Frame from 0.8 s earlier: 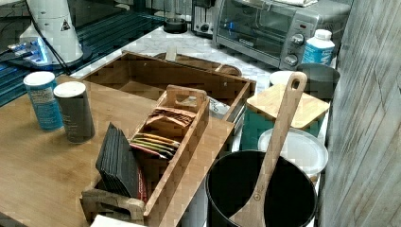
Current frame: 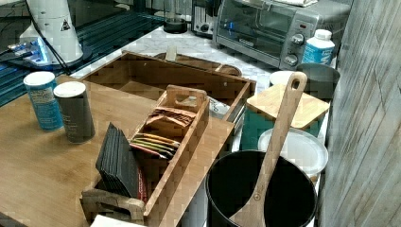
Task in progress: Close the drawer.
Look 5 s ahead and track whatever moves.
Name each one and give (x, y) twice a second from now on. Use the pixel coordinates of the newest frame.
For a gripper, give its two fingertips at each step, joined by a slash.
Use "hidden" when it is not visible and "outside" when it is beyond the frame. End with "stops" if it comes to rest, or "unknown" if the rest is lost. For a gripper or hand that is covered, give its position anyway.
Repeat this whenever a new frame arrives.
wooden drawer: (170, 90) (170, 90) (170, 90) (170, 90) (170, 90) (169, 91) (159, 100) (150, 109) hidden hidden hidden
black robot gripper: outside outside (201, 46)/(204, 45) (198, 56)/(201, 56) (192, 64)/(195, 64) (184, 69)/(188, 69) (180, 78)/(184, 77) (176, 86)/(179, 85) (164, 94)/(168, 93) (154, 100)/(158, 99) (154, 100)/(158, 99)

